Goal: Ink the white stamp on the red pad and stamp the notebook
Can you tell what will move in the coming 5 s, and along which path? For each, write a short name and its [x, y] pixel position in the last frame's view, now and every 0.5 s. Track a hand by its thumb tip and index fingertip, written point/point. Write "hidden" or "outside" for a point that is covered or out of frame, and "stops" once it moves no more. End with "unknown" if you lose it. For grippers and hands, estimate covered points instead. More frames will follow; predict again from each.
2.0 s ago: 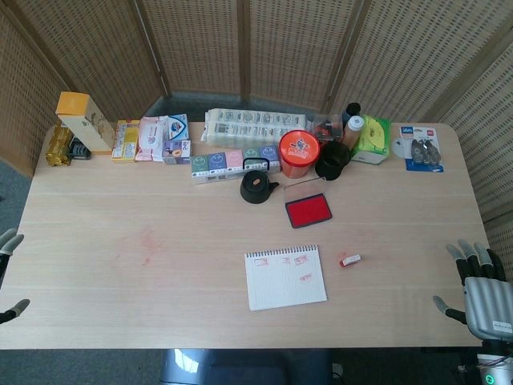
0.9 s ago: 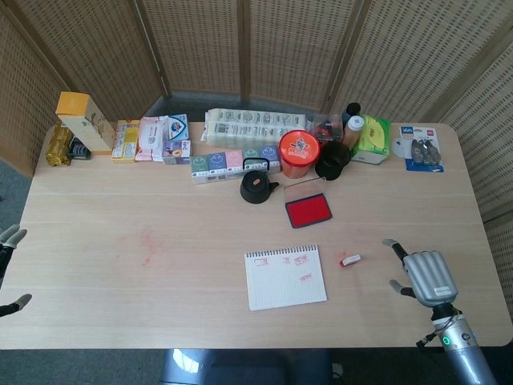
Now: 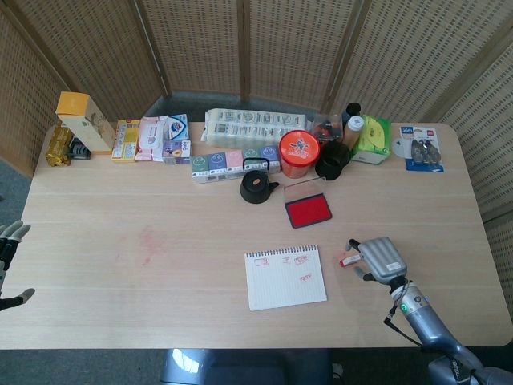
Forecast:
white stamp: [350, 261] [350, 261] [350, 261] [350, 260] [346, 258] [329, 241] [305, 214] [306, 211] [302, 213] [307, 210] [313, 227]
left robot hand: [34, 290]/[30, 225] [33, 290]/[29, 225] [33, 290]/[29, 225] [33, 290]/[29, 225] [33, 290]/[28, 225] [35, 290]/[31, 225] [35, 290]/[33, 225] [35, 288]/[31, 224] [35, 289]/[32, 224] [38, 291]/[37, 227] [42, 293]/[44, 229]
right robot hand: [356, 268]/[347, 249] [353, 265]/[346, 250] [352, 264]/[348, 253] [353, 262]/[351, 255] [350, 260]/[348, 254] [333, 244]/[331, 238] [308, 217]/[306, 210] [308, 215]/[307, 208] [303, 216]/[301, 209] [309, 213]/[307, 206] [315, 230]/[312, 223]

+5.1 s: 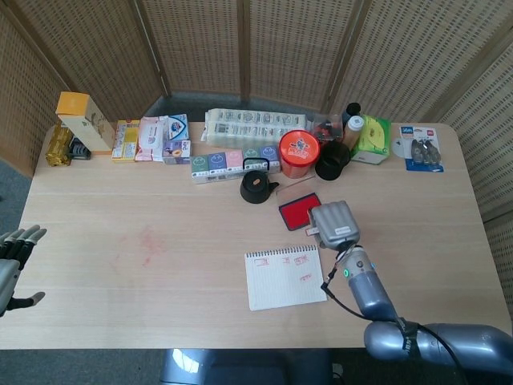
white stamp: [314, 231] [304, 266] [285, 276] [275, 279] [275, 280] [276, 279] [275, 280] [281, 277] [298, 275] [304, 291] [300, 294]
right robot hand: [317, 234]/[313, 227] [306, 269]/[302, 262] [287, 279]/[284, 272] [277, 282]/[274, 275] [277, 283]/[274, 276] [277, 283]/[274, 275] [277, 283]/[273, 276] [284, 280]/[280, 273] [300, 278]/[296, 271] [305, 294]/[301, 287] [302, 297]/[297, 290]

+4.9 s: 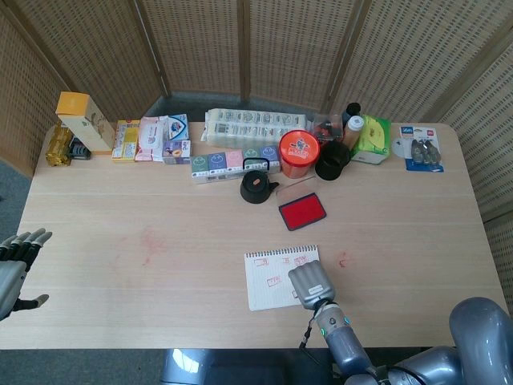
white stamp: [300, 294] [298, 294] [297, 294] [298, 295] [294, 290] [313, 251] [333, 233] [337, 237] [339, 239] stops
right robot hand: [302, 297]/[297, 290] [302, 297]/[297, 290] [300, 297]/[297, 290] [301, 298]/[298, 291] [297, 294]/[293, 287] [316, 255]/[313, 247] [336, 235]/[335, 228] [339, 240]/[339, 232] [342, 242]/[342, 234] [344, 244]/[342, 234] [339, 242]/[336, 231]

